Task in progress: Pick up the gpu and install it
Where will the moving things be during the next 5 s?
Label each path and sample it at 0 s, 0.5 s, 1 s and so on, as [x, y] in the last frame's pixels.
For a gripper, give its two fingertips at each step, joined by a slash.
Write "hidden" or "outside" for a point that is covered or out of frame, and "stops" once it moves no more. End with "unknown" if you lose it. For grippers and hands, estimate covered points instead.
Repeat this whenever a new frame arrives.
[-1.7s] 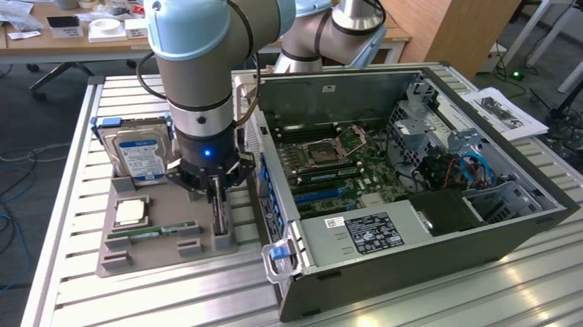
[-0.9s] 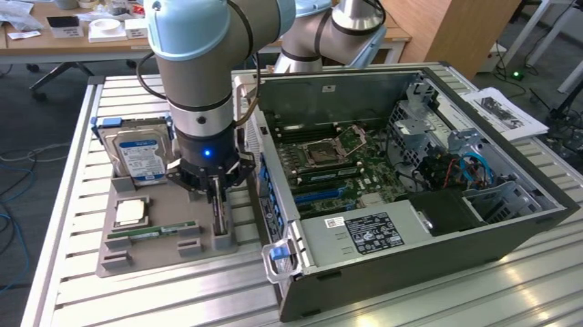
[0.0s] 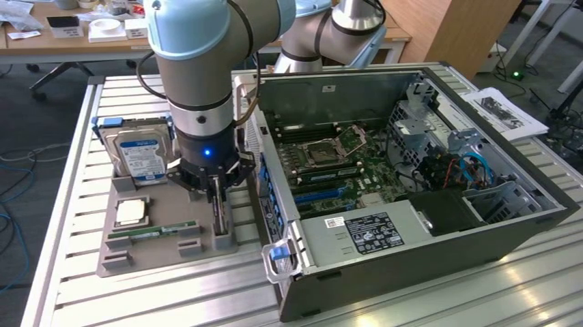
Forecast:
black graphics card: [218, 204] [217, 199] [216, 193] [216, 187] [215, 181] [214, 174] [213, 166] [212, 158] [211, 148] [210, 136] [210, 125]
gripper: [222, 198]/[212, 199] [221, 191]/[211, 192] [221, 186]/[210, 187] [220, 180]/[209, 181] [220, 174]/[209, 176] [219, 168]/[208, 169] [219, 161]/[207, 162] [218, 153]/[206, 154] [218, 145]/[205, 146] [217, 135]/[204, 136] [217, 126]/[204, 127]

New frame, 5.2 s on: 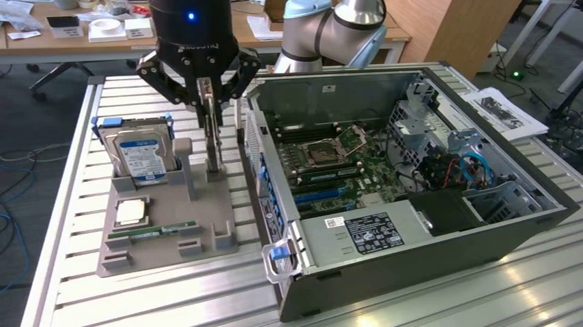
black graphics card: [210, 121] [210, 113] [210, 106] [210, 104] [211, 103] [214, 103] [222, 102] [231, 102] [244, 101] [257, 101] [269, 101]
gripper: [217, 123]/[204, 124] [217, 115]/[204, 116] [217, 108]/[204, 109] [218, 107]/[204, 108] [217, 107]/[204, 108] [220, 106]/[207, 108] [228, 106]/[214, 107] [237, 105]/[224, 106] [248, 104]/[235, 105] [259, 102]/[247, 103] [272, 101]/[259, 102]

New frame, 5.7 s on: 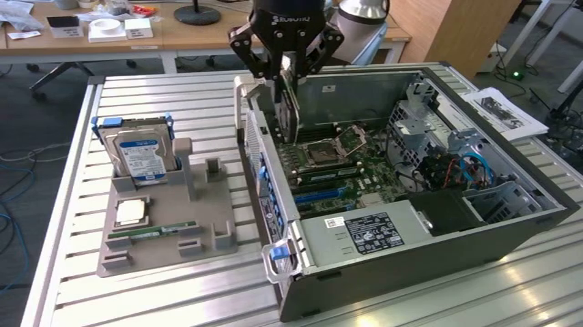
black graphics card: [287, 100] [300, 99] [312, 98] [325, 97] [338, 96] [350, 95] [364, 95] [375, 93] [386, 92] [397, 92] [405, 91]
gripper: [289, 99]/[277, 100] [301, 98]/[289, 99] [313, 96]/[301, 97] [325, 95]/[314, 96] [337, 94]/[326, 95] [348, 93]/[337, 94] [362, 92]/[351, 93] [375, 91]/[365, 92] [388, 90]/[378, 91] [400, 89]/[390, 89] [410, 88]/[400, 88]

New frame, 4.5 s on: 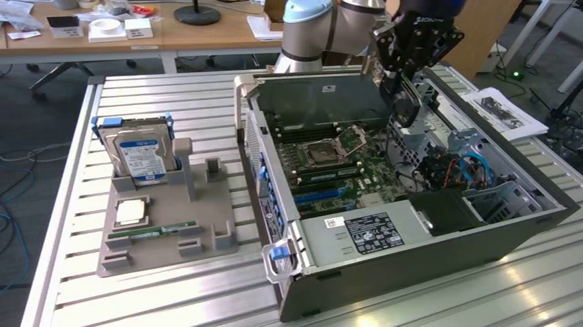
black graphics card: [397, 92] [405, 91] [411, 90] [413, 89] [415, 89] [418, 88] stops
gripper: [400, 89]/[390, 89] [410, 88]/[400, 88] [416, 87]/[406, 88] [422, 87]/[413, 87] [423, 87]/[414, 87] [424, 87]/[414, 87] [425, 87]/[416, 87] [425, 87]/[416, 87] [425, 88]/[415, 88] [423, 91]/[414, 92] [423, 92]/[413, 93]

